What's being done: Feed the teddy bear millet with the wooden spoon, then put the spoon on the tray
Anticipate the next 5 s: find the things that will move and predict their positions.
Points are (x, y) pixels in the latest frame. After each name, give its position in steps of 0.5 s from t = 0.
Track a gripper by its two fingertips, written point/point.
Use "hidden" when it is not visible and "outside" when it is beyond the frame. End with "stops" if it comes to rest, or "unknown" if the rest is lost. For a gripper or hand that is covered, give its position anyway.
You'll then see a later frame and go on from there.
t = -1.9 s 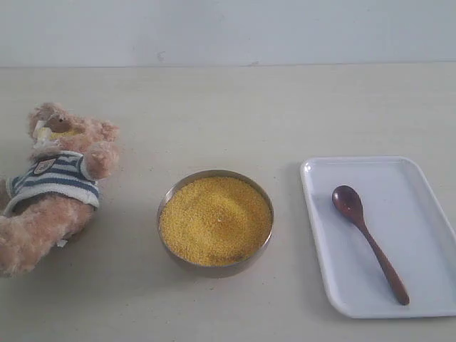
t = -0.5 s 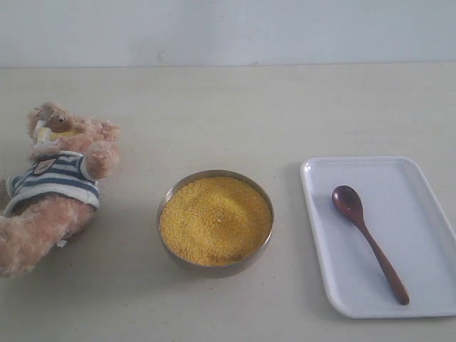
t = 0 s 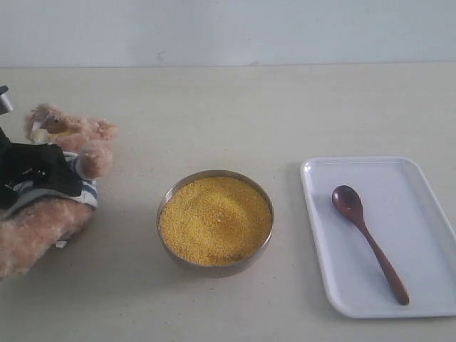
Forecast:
teddy bear in striped shirt: (52, 189) (55, 187) (53, 189) (61, 187) (73, 183) (80, 175) (83, 172) stops
dark wooden spoon: (368, 237) (368, 237) (368, 237) (368, 237) (368, 237) (368, 237) (368, 237) (368, 237) (368, 237) (364, 225) (344, 165)
robot's left gripper: (22, 203)/(83, 190) (17, 189)/(78, 178) (3, 213)/(68, 201) (34, 229)/(91, 213) (49, 209)/(73, 209) (47, 205)/(66, 220) (40, 202)/(53, 224) (40, 202)/(52, 226) (44, 201)/(56, 223) stops
robot's right gripper: outside outside outside outside outside outside outside (427, 181)/(448, 178) (365, 257)/(392, 246) (359, 261)/(386, 250) (373, 197)/(379, 192)

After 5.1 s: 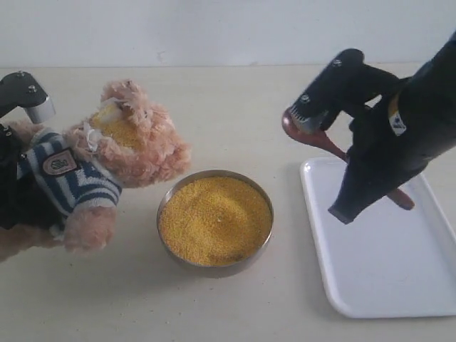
teddy bear in striped shirt: (85, 171) (74, 168) (75, 168) (75, 168) (76, 167) (76, 167) (77, 167) (77, 167) (75, 173) (74, 177) (73, 178)
dark wooden spoon: (341, 153) (249, 163) (247, 178) (248, 190) (249, 202) (253, 210) (257, 218) (263, 233) (241, 223) (208, 188) (169, 151)
robot's left gripper: (45, 200)/(58, 223) (24, 195)/(39, 218) (26, 195)/(41, 218) (27, 195)/(42, 217) (27, 195)/(43, 217) (30, 194)/(45, 216) (32, 195)/(49, 215) (33, 196)/(50, 216) (30, 206)/(47, 226) (28, 211)/(45, 231) (28, 212)/(44, 232)
robot's right gripper: (356, 177)/(361, 171) (269, 156)/(264, 150) (263, 168)/(257, 163) (279, 181)/(273, 176) (272, 209)/(267, 201) (298, 231)/(295, 223) (269, 229)/(267, 221) (287, 248)/(289, 240) (254, 239)/(257, 231) (244, 218)/(249, 212) (157, 165)/(163, 159)

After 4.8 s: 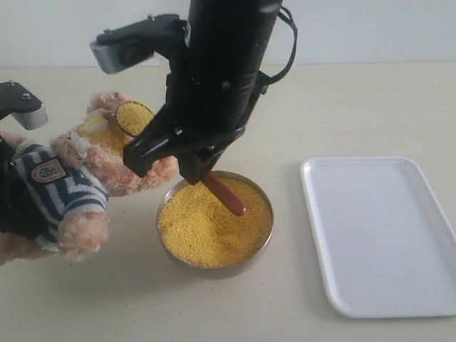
teddy bear in striped shirt: (73, 178) (73, 179) (74, 179) (75, 178) (75, 175) (76, 172) (75, 169) (69, 159) (63, 155) (65, 160) (65, 162)
dark wooden spoon: (178, 156) (156, 143) (163, 136) (154, 123) (148, 108) (153, 102) (178, 94) (295, 116) (392, 201) (390, 234) (377, 236)
robot's left gripper: (28, 212)/(44, 232) (28, 212)/(44, 233) (30, 212)/(47, 232) (31, 212)/(47, 232) (34, 208)/(51, 228) (34, 206)/(52, 224) (35, 203)/(55, 219) (34, 192)/(60, 202) (34, 179)/(63, 185) (39, 190)/(67, 195) (39, 190)/(67, 195)
robot's right gripper: (188, 177)/(194, 172) (163, 162)/(169, 156) (179, 153)/(184, 147) (174, 132)/(178, 125) (166, 113)/(168, 105) (173, 109)/(174, 100) (199, 113)/(202, 105) (292, 107)/(299, 103) (405, 231)/(413, 229) (392, 248)/(399, 246) (381, 256)/(398, 252)

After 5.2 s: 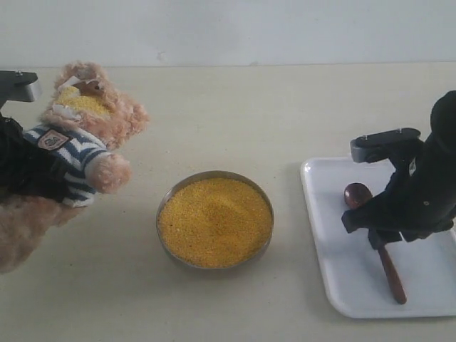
teddy bear in striped shirt: (65, 162) (64, 167) (68, 183) (69, 190) (65, 193) (61, 197) stops
robot's left gripper: (38, 190)/(67, 195) (44, 198)/(74, 199) (58, 215)/(88, 210) (46, 223)/(103, 212) (34, 197)/(97, 188) outside outside outside outside outside outside
robot's right gripper: (372, 246)/(404, 239) (409, 168)/(409, 168) (418, 156)/(418, 156) (414, 156)/(414, 156) (413, 153)/(413, 153) (412, 166)/(412, 166) outside outside stops

